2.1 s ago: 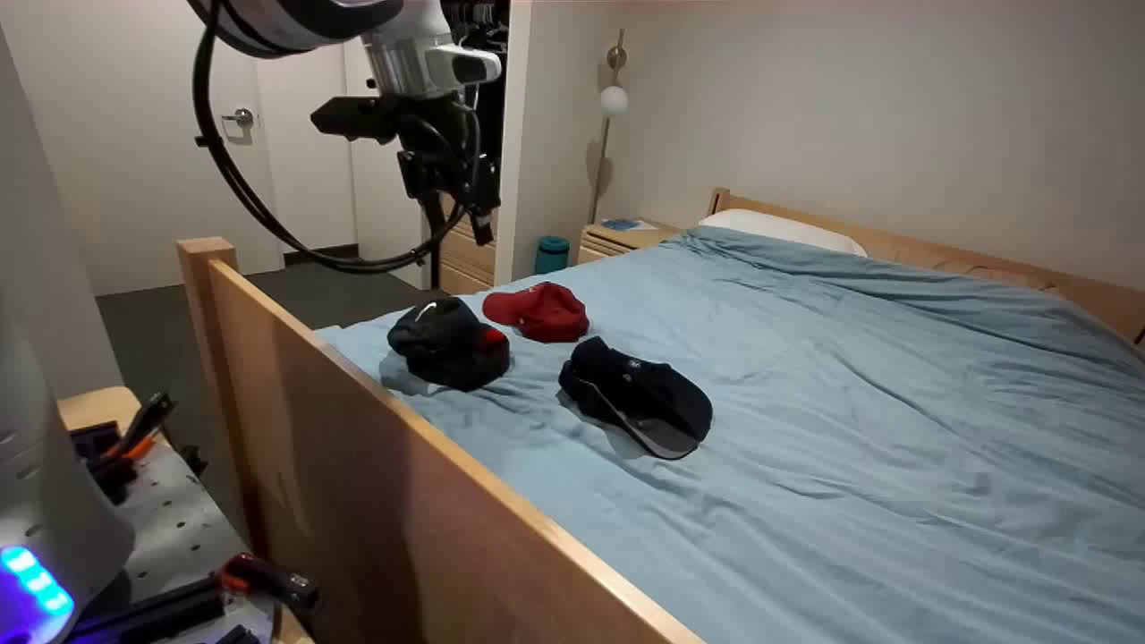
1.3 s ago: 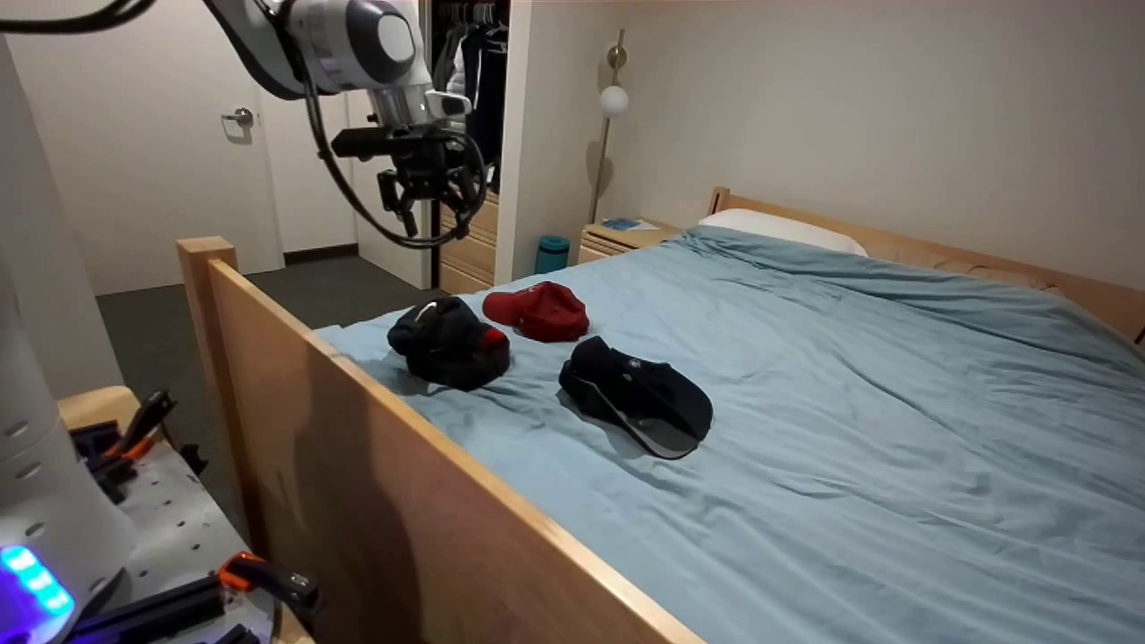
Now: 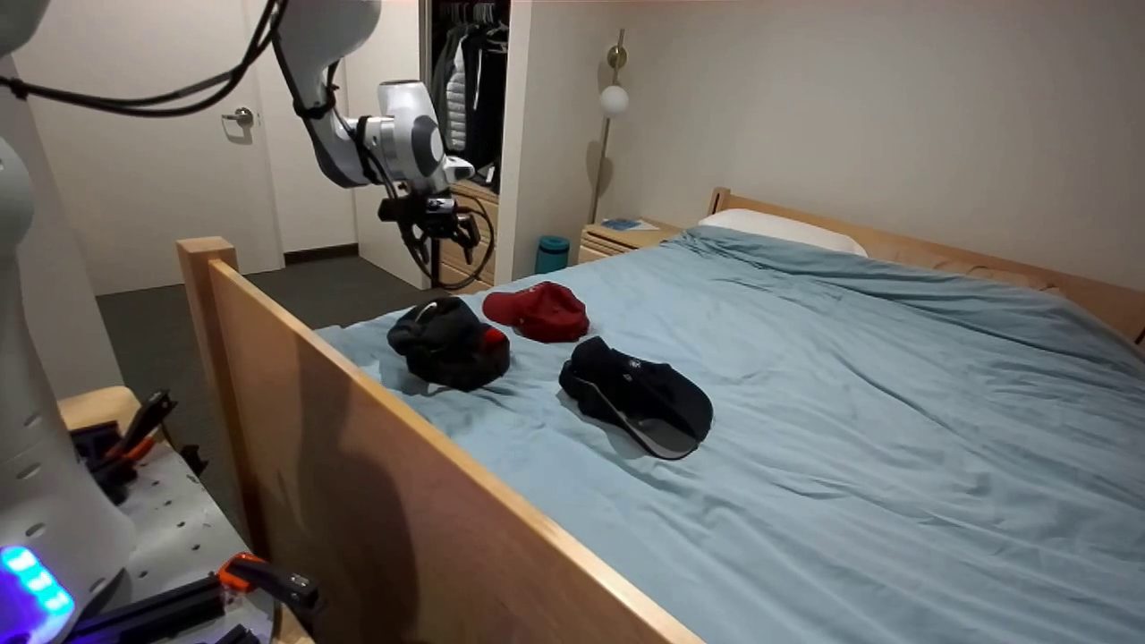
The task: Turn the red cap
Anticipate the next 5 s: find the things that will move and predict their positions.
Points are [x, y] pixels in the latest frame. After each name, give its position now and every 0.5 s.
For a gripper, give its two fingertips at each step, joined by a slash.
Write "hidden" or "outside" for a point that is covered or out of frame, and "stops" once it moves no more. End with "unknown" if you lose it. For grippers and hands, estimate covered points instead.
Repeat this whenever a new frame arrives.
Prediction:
gripper: [468, 262]/[429, 262] [478, 270]/[443, 280] [469, 280]/[436, 290] [490, 273]/[459, 288] [489, 279]/[458, 294] [497, 288]/[466, 304] [513, 281]/[487, 301] [513, 286]/[495, 300] [497, 275]/[491, 278] [486, 287]/[477, 290] [500, 282]/[475, 294]

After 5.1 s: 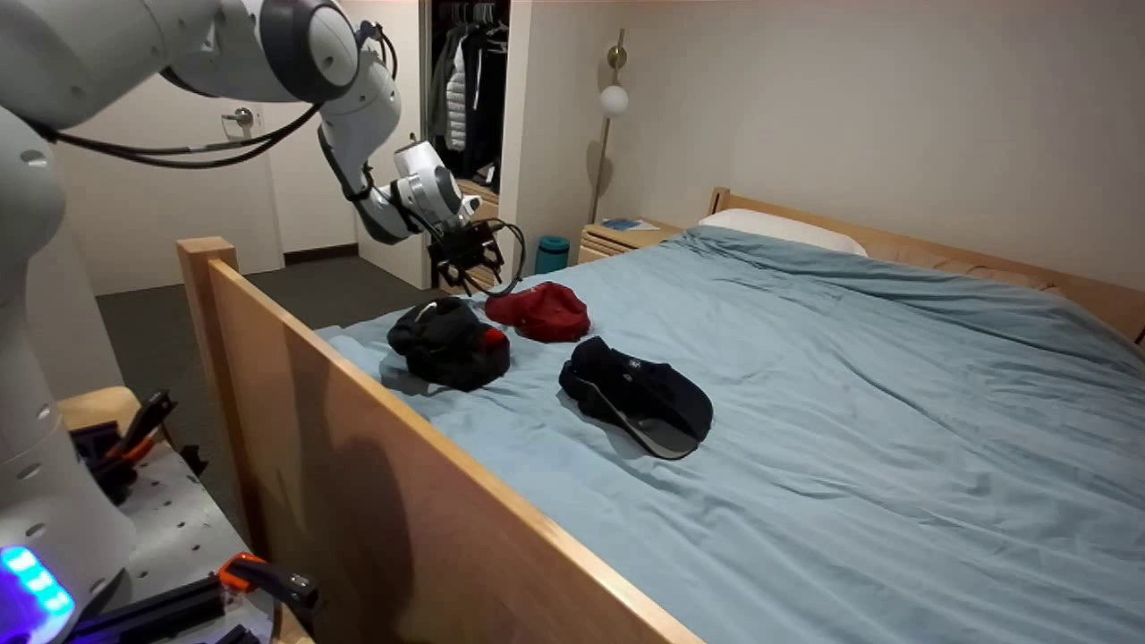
gripper: [499, 282]/[472, 294] [507, 283]/[477, 298] [517, 279]/[492, 298] [521, 284]/[502, 300] [495, 282]/[488, 287] [490, 283]/[484, 287] [511, 290]/[494, 305] [509, 289]/[482, 309] [519, 282]/[494, 303] [519, 250]/[498, 275] [513, 246]/[491, 270]

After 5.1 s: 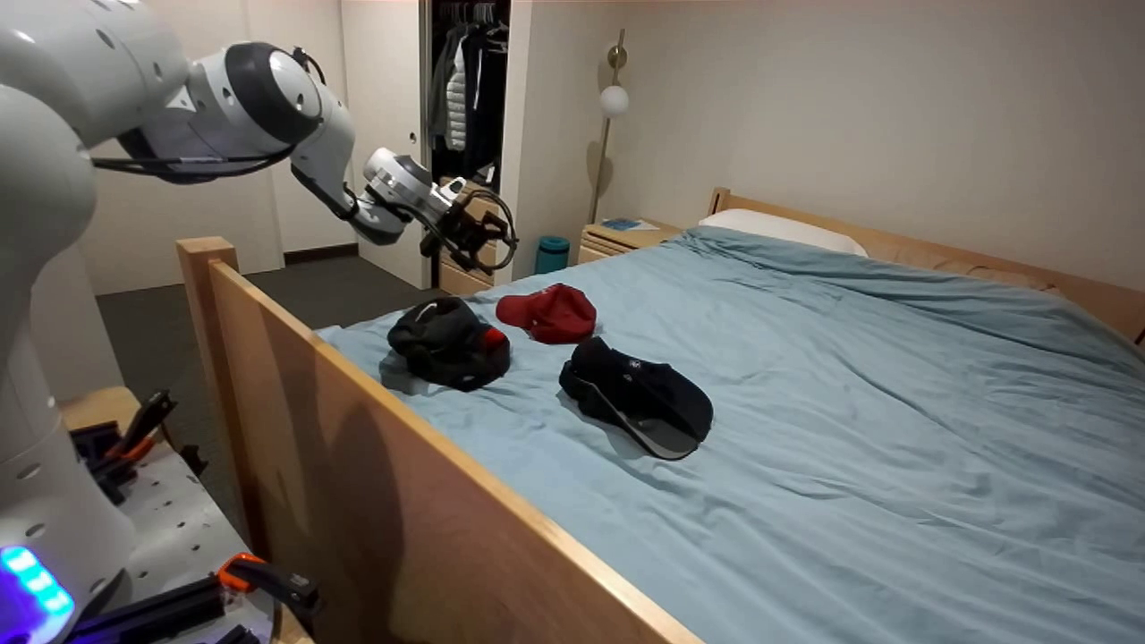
gripper: [515, 248]/[493, 272] [517, 269]/[493, 289] [516, 271]/[491, 289] [524, 279]/[501, 299] [522, 290]/[501, 309] [512, 288]/[492, 305] [524, 292]/[508, 311] [529, 301]/[520, 312] [528, 302]/[526, 305] [528, 290]/[526, 292] [528, 293]/[526, 296]

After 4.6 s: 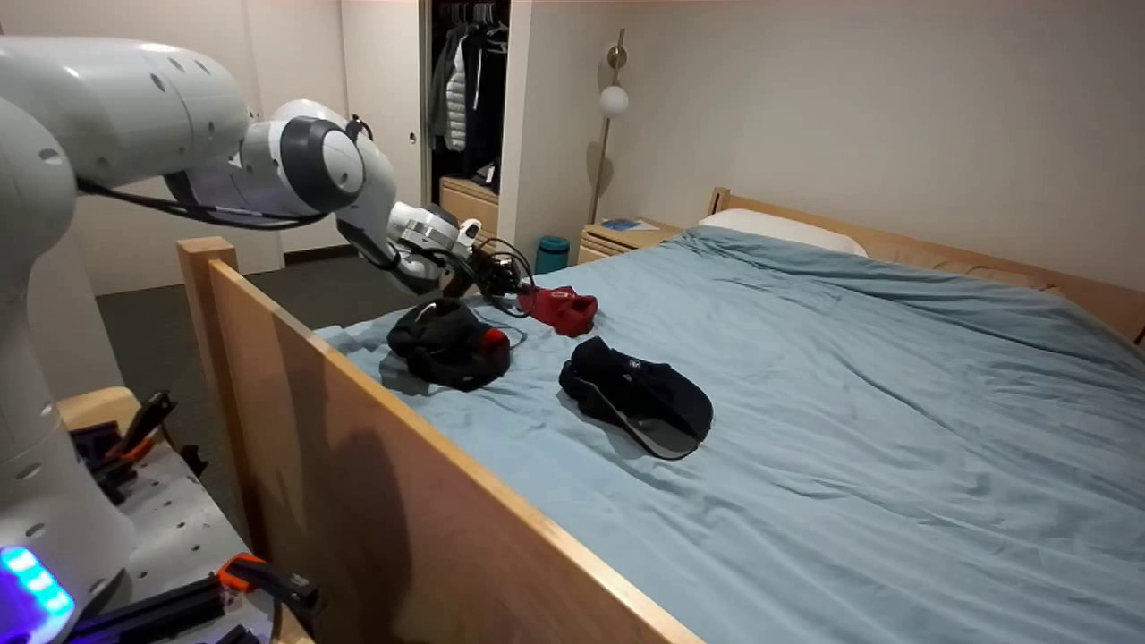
red cap: [558, 310] [560, 306] [564, 301] [558, 295] [541, 290] [533, 288] stops
gripper: [528, 290]/[525, 293] [530, 292]/[527, 294] [530, 284]/[528, 286] [527, 283]/[525, 286] [514, 281]/[512, 283] [509, 297]/[507, 299] [552, 309]/[540, 322] [573, 322]/[541, 343] [586, 321]/[546, 335] [606, 286]/[565, 295] [573, 319]/[531, 324]

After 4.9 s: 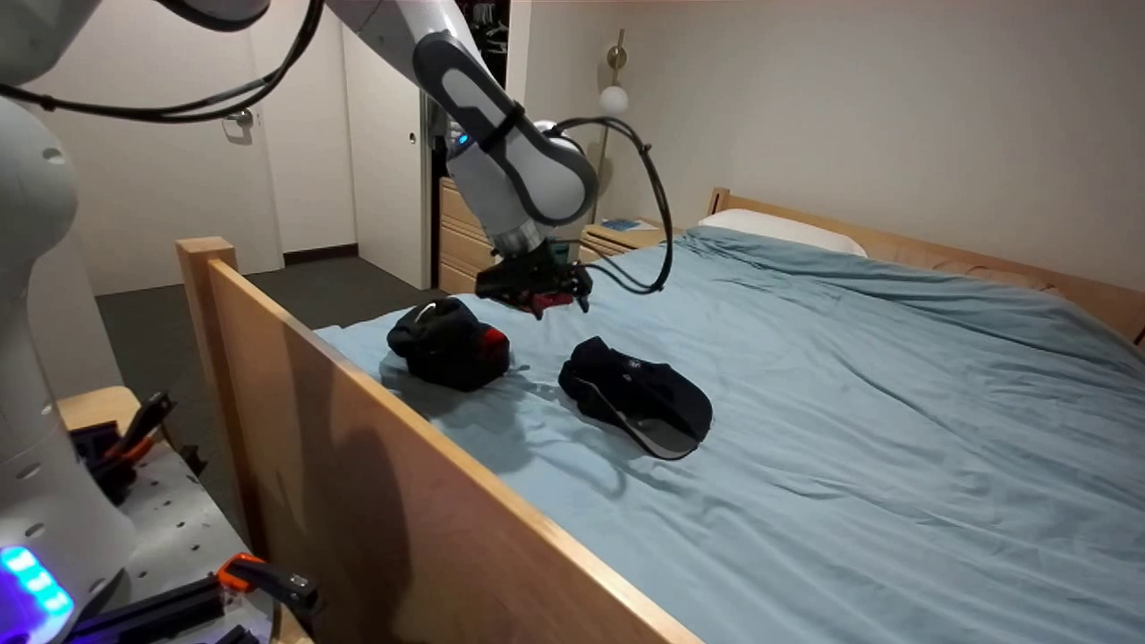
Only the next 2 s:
gripper: [585, 308]/[543, 315] [516, 349]/[471, 348] [511, 345]/[468, 339] [533, 287]/[491, 283] [531, 295]/[488, 291]

